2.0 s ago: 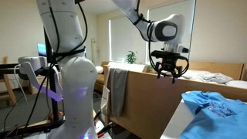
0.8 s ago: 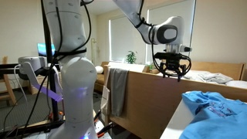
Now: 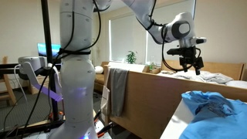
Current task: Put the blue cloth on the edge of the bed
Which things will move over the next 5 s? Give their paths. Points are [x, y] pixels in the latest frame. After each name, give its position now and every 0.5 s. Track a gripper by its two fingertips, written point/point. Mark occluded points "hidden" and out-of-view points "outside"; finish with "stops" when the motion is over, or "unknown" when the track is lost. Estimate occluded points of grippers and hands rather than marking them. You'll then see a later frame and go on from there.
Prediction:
blue T-shirt: [217, 117] [217, 117] [217, 117] [217, 117] [217, 117] [217, 117] [217, 116] [216, 113] [215, 111] [210, 105] [195, 93]
gripper: [197, 75]/[186, 72] [206, 73]/[197, 70] [217, 78]/[209, 75] [219, 89]/[213, 85] [214, 96]/[210, 92] [212, 99]/[208, 95] [211, 101]/[208, 98] [210, 100]/[209, 99] [214, 92]/[214, 92] [209, 69]/[208, 68] [193, 49]/[192, 49]

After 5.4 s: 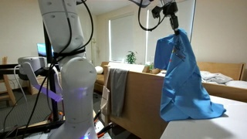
blue T-shirt: [184, 83] [171, 60] [167, 58] [161, 63] [162, 71] [163, 78] [164, 80] [164, 79] [165, 86] [165, 89] [165, 89]
gripper: [178, 35]/[178, 35] [173, 17]/[173, 17] [166, 19]/[166, 20] [164, 29]/[163, 29] [165, 39]/[164, 39] [166, 48]/[165, 48] [168, 51]/[167, 51] [168, 49]/[167, 49] [170, 50]/[169, 50] [172, 47]/[168, 47] [173, 45]/[167, 45]

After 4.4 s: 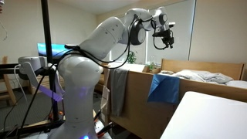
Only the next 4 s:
gripper: [172, 48]/[168, 47] [173, 46]/[167, 45] [173, 42]/[167, 42] [171, 37]/[167, 38] [171, 30]/[168, 31] [169, 25]/[169, 26] [170, 20]/[171, 21] [170, 22]/[174, 23] [163, 37]/[168, 34]

